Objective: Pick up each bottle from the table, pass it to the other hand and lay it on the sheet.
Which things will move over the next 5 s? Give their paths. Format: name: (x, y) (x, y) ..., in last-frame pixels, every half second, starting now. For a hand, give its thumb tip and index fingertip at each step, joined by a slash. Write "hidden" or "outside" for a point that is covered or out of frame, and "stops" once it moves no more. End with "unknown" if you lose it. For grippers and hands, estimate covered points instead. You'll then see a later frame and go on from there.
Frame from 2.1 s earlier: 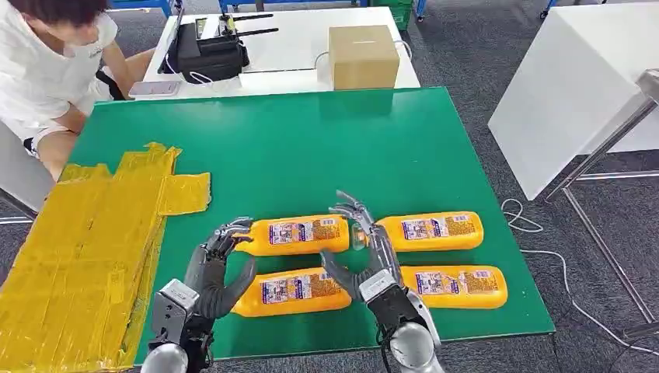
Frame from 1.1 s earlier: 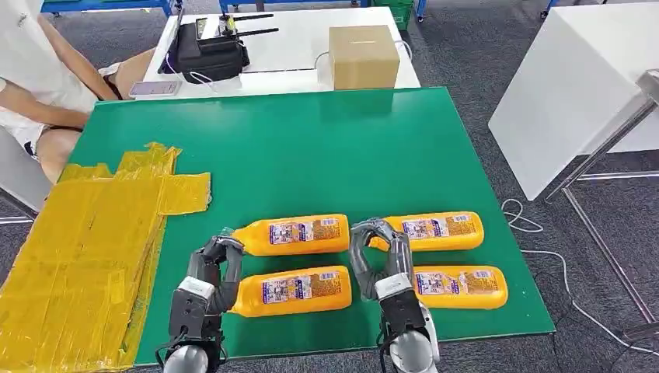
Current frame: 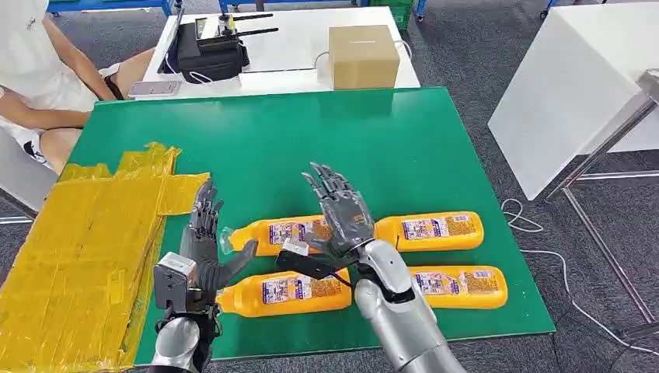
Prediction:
orange juice bottle: (287, 235) (288, 233) (288, 231) (288, 230) (288, 230) (312, 198) (335, 167) (349, 159) (321, 170) (255, 191) (239, 196)
left robot hand: (254, 242)/(211, 181) (254, 239)/(211, 179) (253, 236)/(211, 176) (254, 235)/(212, 176) (256, 234)/(214, 177) (270, 236)/(234, 176) (283, 239)/(254, 174) (295, 236)/(271, 171) (298, 227)/(278, 165) (291, 222)/(273, 162) (275, 220)/(264, 172)
right robot hand: (305, 238)/(304, 173) (303, 238)/(305, 183) (301, 239)/(305, 194) (304, 241)/(307, 202) (309, 244)/(310, 210) (320, 225)/(336, 191) (332, 206)/(361, 172) (339, 201)/(375, 168) (314, 214)/(348, 180) (272, 247)/(288, 195) (260, 249)/(277, 197)

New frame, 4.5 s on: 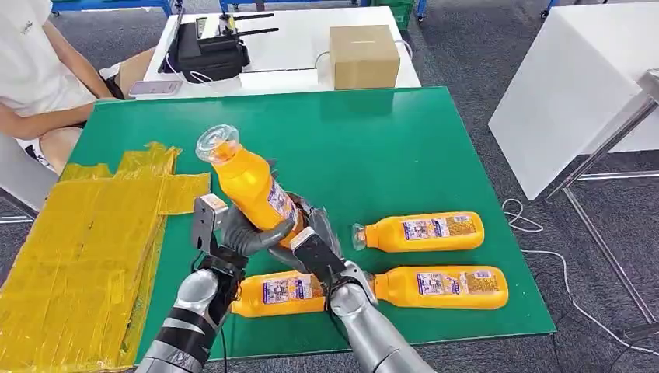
orange juice bottle: (255, 191) (239, 196) (226, 198) (212, 197) (193, 194) (173, 192) (154, 201) (135, 218) (116, 235) (113, 238) (115, 234)
left robot hand: (291, 222)/(273, 162) (275, 220)/(264, 172) (263, 219)/(252, 177) (247, 217)/(233, 174) (220, 214)/(206, 169) (192, 210)/(180, 165) (177, 210)/(165, 165) (171, 212)/(158, 168) (164, 214)/(150, 170) (187, 214)/(158, 162) (222, 218)/(176, 155)
right robot hand: (272, 247)/(288, 195) (260, 249)/(277, 197) (250, 249)/(266, 197) (255, 243)/(272, 188) (276, 232)/(305, 167) (298, 222)/(337, 146) (306, 219)/(351, 140) (305, 221)/(351, 142) (304, 224)/(352, 145) (327, 232)/(363, 161) (363, 245)/(379, 186)
human hand on the right: outside outside outside (113, 69)/(134, 69) (121, 76)/(144, 72) (130, 82)/(154, 75) (133, 87)/(157, 76) (130, 91)/(155, 77) (128, 96)/(153, 77) stops

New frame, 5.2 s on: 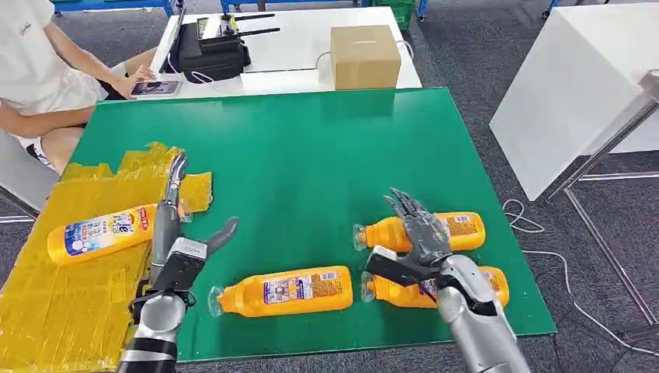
orange juice bottle: (116, 232) (116, 232) (116, 232) (116, 229) (116, 216) (124, 163) (119, 82) (115, 81) stops
orange juice bottle: (421, 232) (421, 226) (421, 220) (419, 213) (408, 202) (408, 162) (369, 167) (307, 172) (270, 182) (240, 193) (219, 197)
left robot hand: (236, 219)/(183, 152) (241, 222)/(189, 155) (246, 225)/(194, 158) (250, 228)/(199, 160) (251, 232)/(202, 164) (265, 237)/(227, 164) (285, 233)/(258, 158) (293, 229)/(266, 155) (286, 223)/(256, 153) (273, 221)/(247, 154) (257, 219)/(232, 172)
right robot hand: (377, 250)/(385, 196) (393, 244)/(402, 197) (409, 238)/(420, 198) (421, 231)/(432, 197) (414, 223)/(424, 188) (409, 199)/(433, 159) (359, 202)/(389, 167) (305, 210)/(330, 170) (270, 224)/(293, 178) (250, 238)/(264, 185) (238, 242)/(245, 185)
human hand on the left: outside outside outside (80, 104)/(89, 114) (76, 173)/(91, 191) (116, 153)/(104, 177) (122, 104)/(147, 122) (91, 88)/(94, 111) (93, 100)/(95, 109) outside outside

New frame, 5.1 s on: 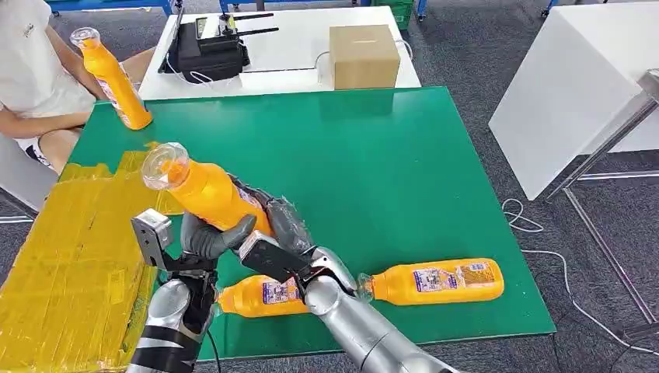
orange juice bottle: (214, 198) (172, 183) (130, 168) (138, 203) (131, 230) (128, 235) stops
left robot hand: (253, 218)/(229, 175) (207, 201)/(177, 157) (162, 184)/(126, 139) (162, 213)/(145, 176) (153, 236)/(144, 202) (150, 240)/(140, 206) stops
right robot hand: (236, 243)/(241, 185) (253, 233)/(270, 163) (270, 223)/(300, 140) (275, 222)/(317, 133) stops

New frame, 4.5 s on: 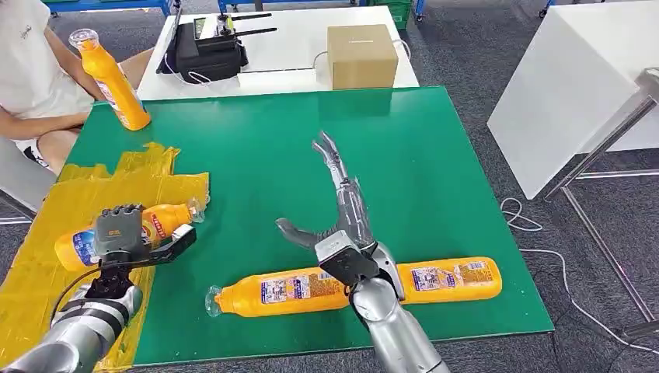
orange juice bottle: (128, 235) (128, 235) (128, 235) (130, 229) (138, 202) (147, 175) (153, 154) (149, 154) (155, 155) (163, 162) (162, 162)
left robot hand: (150, 240)/(140, 206) (150, 240)/(140, 206) (150, 240)/(140, 206) (150, 238)/(137, 204) (149, 228)/(123, 193) (148, 217)/(108, 183) (145, 211)/(96, 175) (143, 219)/(99, 182) (159, 221)/(124, 188) (149, 202)/(125, 177) (164, 210)/(114, 180)
right robot hand: (278, 221)/(322, 132) (278, 221)/(322, 132) (278, 221)/(322, 132) (278, 222)/(322, 134) (279, 232)/(318, 145) (280, 241)/(315, 155) (281, 248)/(311, 164) (279, 247)/(309, 164) (277, 262)/(297, 183) (270, 323)/(249, 261) (279, 337)/(252, 278)
human hand on the left: outside outside outside outside outside outside (99, 93)/(105, 99) (100, 83)/(109, 91) (94, 87)/(104, 95) (81, 101)/(96, 112) (147, 109)/(167, 119)

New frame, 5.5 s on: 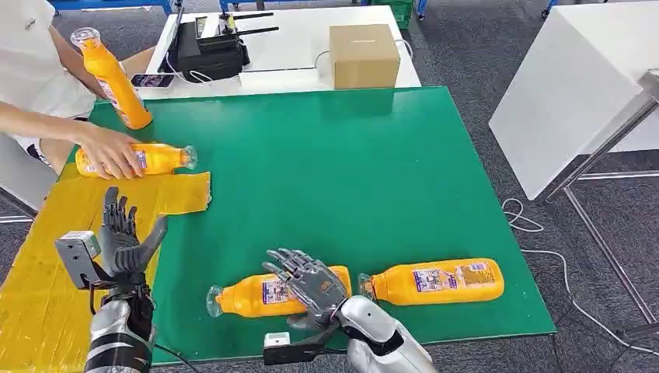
orange juice bottle: (134, 161) (101, 120) (95, 106) (93, 112) (92, 111) (89, 114) stops
orange juice bottle: (283, 293) (285, 284) (287, 276) (289, 269) (293, 266) (301, 253) (339, 197) (349, 175) (310, 185) (261, 199) (222, 211)
left robot hand: (165, 217)/(113, 188) (161, 225)/(109, 197) (159, 227)/(108, 200) (185, 228)/(139, 184) (206, 245)/(167, 187) (213, 254)/(179, 192) (233, 250)/(203, 185) (263, 247)/(244, 178) (263, 242)/(251, 176) (255, 236)/(248, 175) (249, 232)/(245, 174)
right robot hand: (288, 321)/(264, 265) (299, 307)/(277, 252) (305, 299)/(285, 252) (307, 292)/(289, 251) (309, 289)/(294, 248) (312, 279)/(307, 235) (338, 231)/(360, 187) (339, 215)/(373, 174) (306, 228)/(336, 184) (266, 246)/(289, 198) (235, 261)/(252, 209)
human hand on the left: (140, 142)/(142, 172) (97, 124)/(118, 149) (81, 126)/(95, 140) (73, 123)/(74, 139) outside outside outside outside outside outside outside

